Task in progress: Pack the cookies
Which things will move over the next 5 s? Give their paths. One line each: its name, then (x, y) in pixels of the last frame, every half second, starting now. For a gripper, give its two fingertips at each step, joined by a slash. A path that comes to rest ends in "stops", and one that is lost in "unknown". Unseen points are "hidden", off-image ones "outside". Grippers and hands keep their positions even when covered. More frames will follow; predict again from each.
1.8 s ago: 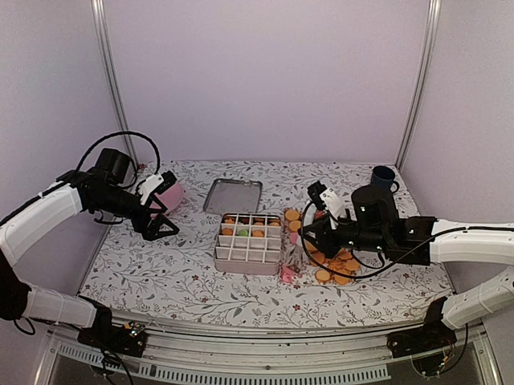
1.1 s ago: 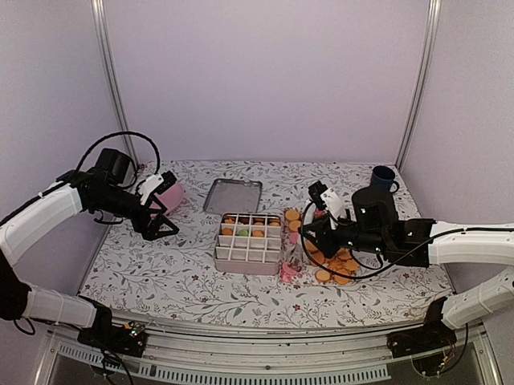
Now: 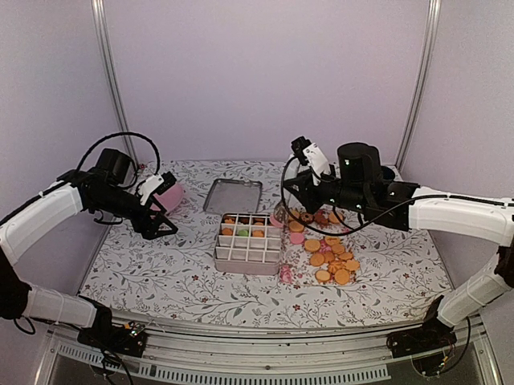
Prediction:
white-handled metal tongs: (288, 189) (284, 200) (284, 198) (307, 189) (309, 199) (311, 208) (313, 218) (300, 204) (281, 193) (231, 205) (224, 207)
pink round cookie: (275, 221) (274, 230) (273, 235) stops
orange round cookie: (312, 245) (312, 245) (312, 245) (312, 245) (312, 246) (312, 246) (312, 246) (294, 234) (273, 225) (230, 237) (224, 237)
robot's right gripper: (285, 183)/(291, 178) (277, 191)/(282, 187) (276, 191)/(283, 184) (303, 182)/(310, 176) (317, 199)/(327, 192) (312, 207)/(323, 199) (314, 209)/(321, 204) (321, 202)/(328, 197) (278, 182)/(286, 177) (230, 197)/(237, 191) (226, 197)/(232, 191)

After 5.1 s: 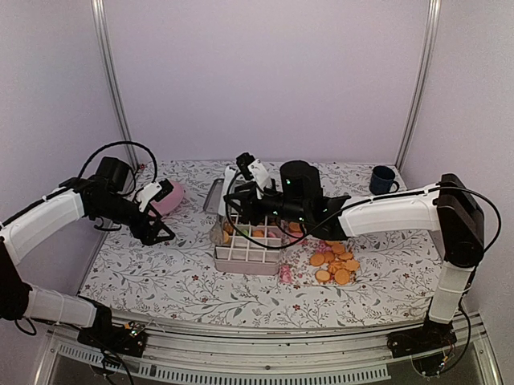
white-handled metal tongs: (223, 207) (212, 217) (200, 228) (194, 233) (194, 233) (194, 234) (195, 230) (198, 197) (195, 193) (196, 197) (210, 211)
robot's left gripper: (160, 218)/(173, 236) (161, 218)/(174, 236) (170, 216)/(182, 234) (171, 222)/(180, 237) (188, 226)/(193, 235) (192, 236)/(194, 239) (193, 236)/(194, 237) (200, 189)/(200, 190) (204, 204)/(204, 204) (204, 202)/(203, 203) (190, 193)/(187, 211)
robot's right gripper: (225, 198)/(233, 191) (224, 195)/(233, 188) (229, 199)/(235, 194) (246, 205)/(253, 199) (253, 208)/(260, 203) (254, 207)/(261, 202) (255, 207)/(261, 202) (238, 194)/(244, 189) (210, 185)/(214, 182) (199, 180)/(199, 180) (213, 198)/(213, 198)

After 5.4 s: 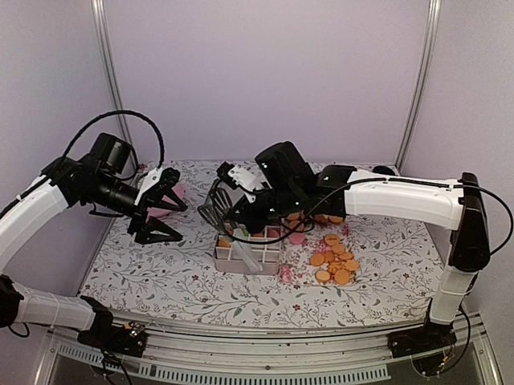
white-handled metal tongs: (230, 231) (226, 241) (222, 246) (225, 215) (233, 159) (234, 132) (232, 134) (232, 139) (239, 155) (241, 172) (239, 197)
robot's left gripper: (186, 209)/(181, 238) (193, 225)/(189, 240) (192, 239)/(192, 239) (193, 217)/(193, 217) (193, 146)/(193, 146) (188, 130)/(188, 130) (188, 134)/(188, 134) (187, 136)/(187, 136) (187, 165)/(187, 165) (183, 180)/(186, 184) (174, 190)/(181, 200)
robot's right gripper: (228, 217)/(229, 216) (218, 233)/(218, 233) (212, 235)/(212, 235) (216, 212)/(241, 188) (291, 148)/(304, 150) (255, 142)/(262, 147) (238, 133)/(242, 137) (233, 136)/(236, 139) (244, 157)/(249, 157) (250, 171)/(256, 170) (256, 180)/(263, 177)

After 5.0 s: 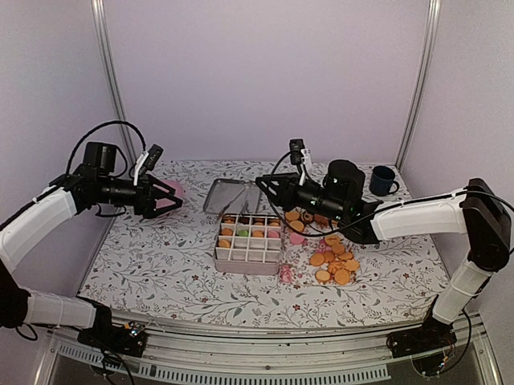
white-handled metal tongs: (239, 199) (245, 193) (245, 193) (245, 193) (246, 195) (247, 198) (248, 169) (242, 163) (248, 173) (255, 183) (257, 189)
robot's left gripper: (174, 192)/(181, 203) (182, 202)/(194, 210) (228, 185)/(240, 189) (230, 198)/(240, 201) (236, 202)/(239, 203) (238, 200)/(239, 200) (238, 172)/(239, 172) (234, 173)/(234, 173) (239, 184)/(239, 184) (243, 190)/(243, 190) (244, 197)/(244, 197)
robot's right gripper: (256, 181)/(263, 179) (267, 185)/(278, 183) (271, 182)/(288, 180) (282, 201)/(299, 199) (287, 203)/(302, 200) (285, 202)/(304, 199) (280, 187)/(303, 187) (268, 174)/(283, 175) (263, 173)/(268, 174) (266, 171)/(269, 173) (267, 180)/(267, 181)

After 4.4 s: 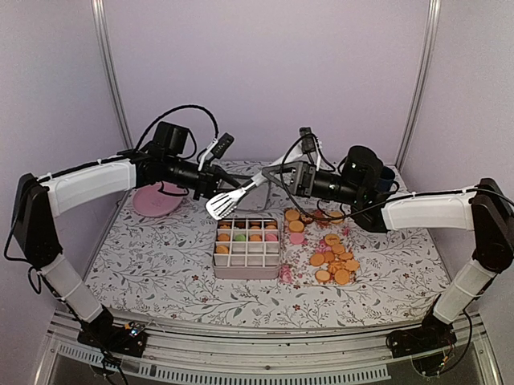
white-handled metal tongs: (255, 182) (257, 188) (258, 190) (265, 192) (284, 195) (309, 200) (337, 217) (353, 226) (353, 232) stops
robot's left gripper: (243, 190)/(243, 190) (244, 196)/(244, 196) (244, 199)/(244, 200) (245, 198)/(246, 204) (239, 188)/(242, 203) (223, 176)/(230, 194) (178, 181)/(190, 196) (171, 186)/(184, 201) stops
robot's right gripper: (264, 171)/(268, 174) (267, 178)/(268, 180) (265, 182)/(266, 183) (272, 184)/(274, 184) (288, 184)/(292, 181) (311, 193)/(318, 189) (339, 206)/(349, 202) (352, 213)/(364, 209) (352, 219)/(364, 215) (350, 221)/(364, 217) (349, 217)/(361, 213)

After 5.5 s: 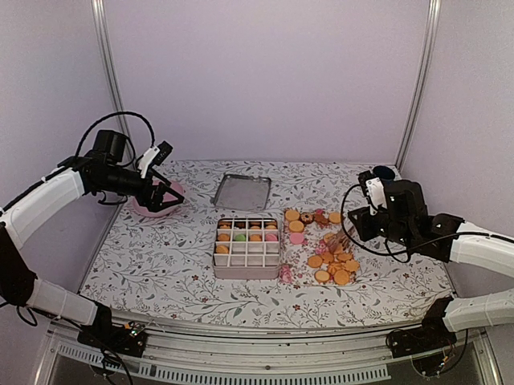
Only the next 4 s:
white-handled metal tongs: (349, 229) (306, 226) (262, 223) (249, 223) (248, 224) (270, 219) (308, 208) (330, 215) (343, 234)
orange round cookie: (337, 247) (294, 248) (252, 248) (240, 249) stops
robot's right gripper: (349, 214)/(358, 211) (306, 182)/(314, 177) (251, 209)/(259, 203) (244, 214)/(252, 207) (243, 213)/(252, 204) (242, 210)/(252, 202) (286, 185)/(297, 178) (339, 205)/(349, 200) (345, 219)/(355, 214)

